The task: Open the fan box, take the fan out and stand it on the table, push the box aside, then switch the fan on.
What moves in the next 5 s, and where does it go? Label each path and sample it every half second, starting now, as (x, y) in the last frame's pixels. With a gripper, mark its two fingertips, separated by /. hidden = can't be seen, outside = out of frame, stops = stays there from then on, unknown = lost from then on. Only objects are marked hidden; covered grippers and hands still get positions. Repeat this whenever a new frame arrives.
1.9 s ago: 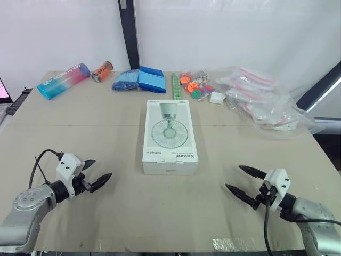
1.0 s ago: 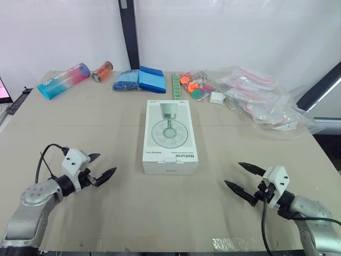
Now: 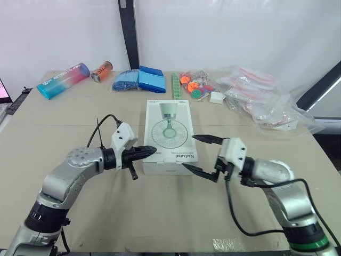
white fan box: (170, 138) (171, 138) (171, 138) (171, 138) (170, 138) (170, 141) (169, 143) stops
right gripper: (192, 137)/(182, 164) (175, 138)/(167, 165) (181, 126)/(171, 153) (185, 117)/(174, 146) (187, 142)/(181, 172) (190, 182)/(190, 214) (192, 191)/(191, 222) (191, 180)/(186, 208) (190, 170)/(181, 194) (190, 173)/(181, 198) (189, 174)/(181, 199)

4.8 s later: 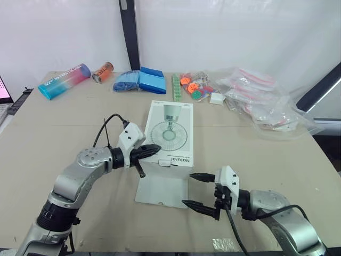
left gripper: (159, 146)/(161, 148) (159, 146)/(161, 148) (158, 146)/(161, 147) (158, 145)/(161, 147) (157, 145)/(160, 146) (159, 145)/(162, 146) (155, 136)/(158, 137) (147, 121)/(150, 123) (143, 111)/(145, 113) (154, 130)/(157, 132) (157, 146)/(160, 147)
right gripper: (189, 175)/(182, 201) (189, 172)/(180, 196) (189, 171)/(179, 194) (188, 172)/(179, 195) (186, 173)/(178, 197) (180, 181)/(171, 207) (179, 174)/(172, 201) (179, 159)/(176, 175) (178, 146)/(178, 148) (177, 148)/(176, 150) (177, 145)/(176, 147)

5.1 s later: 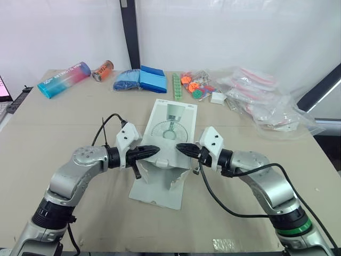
white fan box: (168, 145) (170, 144) (171, 142) (169, 139) (168, 137) (168, 137) (168, 137) (166, 135) (164, 133) stops
mint green desk fan: (169, 142) (170, 141) (171, 139) (169, 135) (168, 132) (168, 132) (168, 132) (166, 130) (164, 129) stops
left gripper: (158, 148)/(160, 149) (161, 146)/(164, 147) (163, 143)/(165, 144) (162, 140)/(165, 141) (163, 139)/(165, 141) (164, 139)/(166, 141) (163, 138)/(166, 140) (161, 135)/(163, 137) (158, 132)/(160, 134) (156, 133)/(158, 135) (159, 142)/(162, 144)
right gripper: (177, 145)/(176, 147) (165, 171)/(164, 173) (182, 170)/(180, 172) (190, 163)/(188, 165) (199, 158)/(198, 159) (196, 153)/(194, 155) (196, 152)/(194, 154) (193, 150)/(191, 152) (198, 142)/(197, 144) (185, 136)/(183, 138) (171, 134)/(170, 136)

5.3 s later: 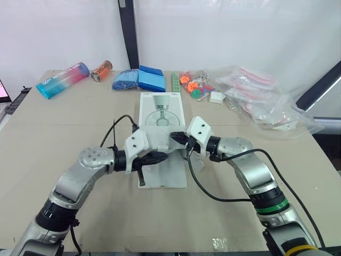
left gripper: (166, 155)/(168, 156) (143, 156)/(146, 158) (128, 143)/(131, 145) (136, 131)/(138, 133) (139, 126)/(141, 128) (137, 123)/(140, 125) (136, 119)/(139, 121) (144, 137)/(146, 138) (151, 151)/(153, 152) (156, 151)/(157, 153) (161, 152)/(161, 154)

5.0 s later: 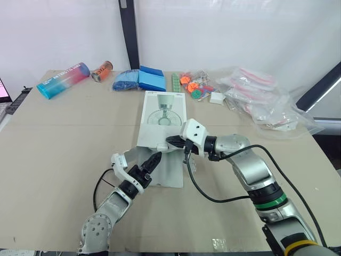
white fan box: (163, 132) (162, 132) (162, 132) (162, 132) (162, 132) (162, 132) (160, 132) (157, 133) stops
mint green desk fan: (163, 128) (163, 128) (163, 128) (163, 128) (163, 128) (163, 128) (160, 133) (156, 143) (154, 151) (153, 156) (153, 156)
left gripper: (161, 152)/(161, 154) (162, 154)/(162, 156) (163, 151)/(162, 154) (163, 149)/(163, 153) (163, 146)/(163, 150) (163, 144)/(163, 149) (162, 151)/(160, 157) (157, 166)/(154, 172) (152, 178)/(150, 183) (152, 185)/(149, 189) (136, 171)/(133, 178)
right gripper: (167, 138)/(166, 140) (166, 139)/(165, 140) (166, 139)/(165, 140) (165, 139)/(164, 140) (165, 139)/(164, 141) (165, 139)/(164, 141) (163, 140)/(162, 142) (160, 141)/(159, 143) (159, 141)/(158, 143) stops

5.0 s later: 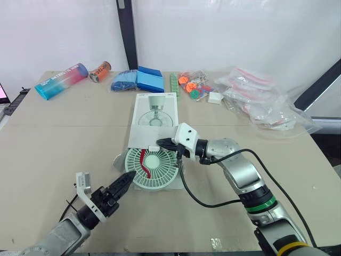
mint green desk fan: (153, 156) (153, 156) (153, 158) (152, 169) (150, 174) (149, 177) (149, 177) stops
left gripper: (136, 171)/(133, 178) (141, 163)/(138, 175) (141, 169)/(139, 180) (139, 182)/(136, 194) (135, 188)/(133, 199) (128, 193)/(126, 200) (111, 169)/(116, 188) (103, 165)/(110, 172) (114, 188)/(118, 164) (125, 192)/(131, 174) (131, 194)/(137, 176)
right gripper: (157, 140)/(156, 142) (157, 140)/(156, 142) (158, 140)/(157, 142) (157, 142)/(156, 144) (157, 142)/(156, 144) (158, 141)/(157, 145) (166, 134)/(163, 148) (175, 138)/(172, 162) (183, 158)/(185, 189) (187, 163)/(189, 195) (190, 162)/(192, 194)

